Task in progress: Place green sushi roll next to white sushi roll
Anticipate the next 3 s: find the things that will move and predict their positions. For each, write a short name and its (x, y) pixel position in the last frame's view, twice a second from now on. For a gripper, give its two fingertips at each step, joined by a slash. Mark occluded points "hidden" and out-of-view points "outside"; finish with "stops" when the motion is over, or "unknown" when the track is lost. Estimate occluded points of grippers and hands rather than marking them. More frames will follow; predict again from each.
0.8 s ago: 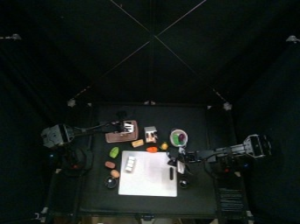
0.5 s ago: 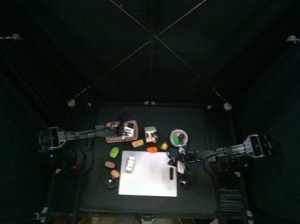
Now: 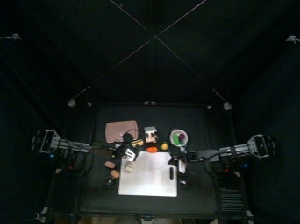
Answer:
green sushi roll: (137, 152) (140, 157) (142, 157) (142, 159) (142, 160) stops
robot's left gripper: (132, 151)/(139, 156) (136, 159)/(143, 163) (138, 160)/(146, 164) (138, 161)/(146, 165) stops

